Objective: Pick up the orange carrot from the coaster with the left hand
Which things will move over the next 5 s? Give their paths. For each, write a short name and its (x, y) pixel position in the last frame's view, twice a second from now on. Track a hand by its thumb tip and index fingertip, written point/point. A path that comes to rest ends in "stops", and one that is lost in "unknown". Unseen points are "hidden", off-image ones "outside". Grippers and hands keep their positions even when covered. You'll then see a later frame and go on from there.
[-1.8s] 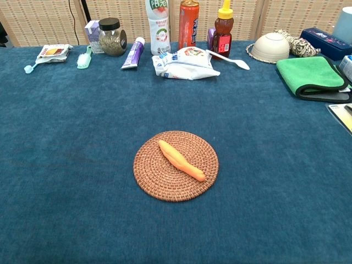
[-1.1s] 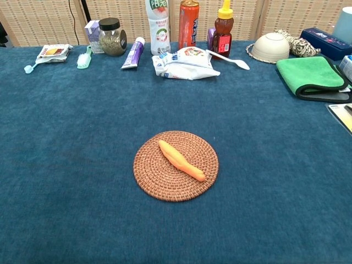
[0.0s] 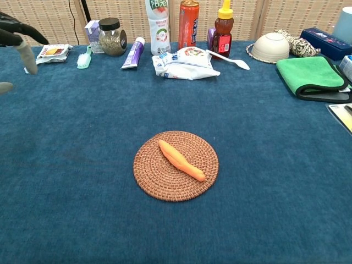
orange clay carrot: (180, 161) (180, 161) (180, 161) (180, 161) (180, 161) (181, 161) (182, 160) (176, 146) (149, 115) (118, 75) (119, 45)
left robot hand: (11, 86)/(34, 71) (71, 108)/(95, 92) (115, 125)/(138, 111) (141, 140)/(163, 127) (155, 149)/(175, 138) (162, 153)/(178, 145) (165, 151)/(179, 145) (162, 135)/(174, 132) (137, 101)/(149, 102) (107, 56)/(121, 61) (109, 22)/(124, 29)

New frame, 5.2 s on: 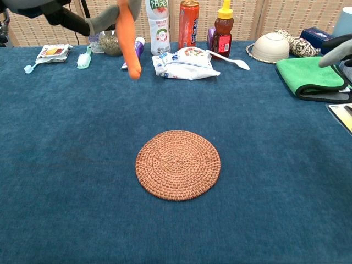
orange clay carrot: (127, 36) (152, 40) (174, 41) (200, 46) (213, 56) (216, 62) (221, 68) (223, 71) (222, 72) (222, 74) (223, 76)
left robot hand: (117, 11)/(132, 19) (144, 10)/(159, 19) (167, 13)/(181, 23) (194, 20)/(208, 28) (209, 29)/(222, 35) (216, 35)/(228, 43) (221, 41)/(232, 49) (223, 42)/(234, 51) (222, 44)/(233, 52) (222, 46)/(233, 54) (222, 47)/(232, 56)
right robot hand: (351, 92)/(321, 64) (314, 104)/(280, 78) (290, 96)/(263, 82) (262, 98)/(240, 89) (246, 99)/(229, 93) (230, 106)/(215, 100) (232, 102)/(219, 95) (230, 103)/(217, 96) (227, 108)/(213, 101) (226, 110)/(214, 104) (225, 112)/(216, 105)

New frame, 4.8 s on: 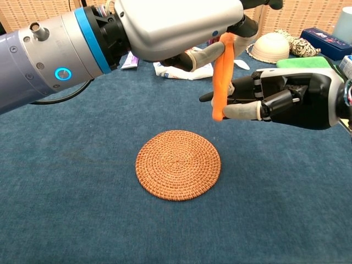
orange clay carrot: (223, 75) (223, 77) (223, 79) (224, 77) (224, 74) (221, 68) (212, 60) (187, 45) (156, 30) (126, 21) (101, 15)
left robot hand: (222, 47)/(233, 55) (222, 48)/(232, 57) (222, 50)/(232, 58) (222, 48)/(232, 56) (219, 45)/(229, 51) (212, 37)/(223, 42) (195, 24)/(206, 29) (162, 7)/(173, 9) outside outside outside
right robot hand: (225, 111)/(215, 104) (225, 112)/(217, 106) (226, 114)/(218, 108) (230, 114)/(220, 109) (233, 116)/(222, 112) (238, 115)/(227, 111) (243, 115)/(233, 111) (251, 117)/(241, 112) (260, 118)/(249, 114) (264, 116)/(254, 112) (266, 114)/(256, 109)

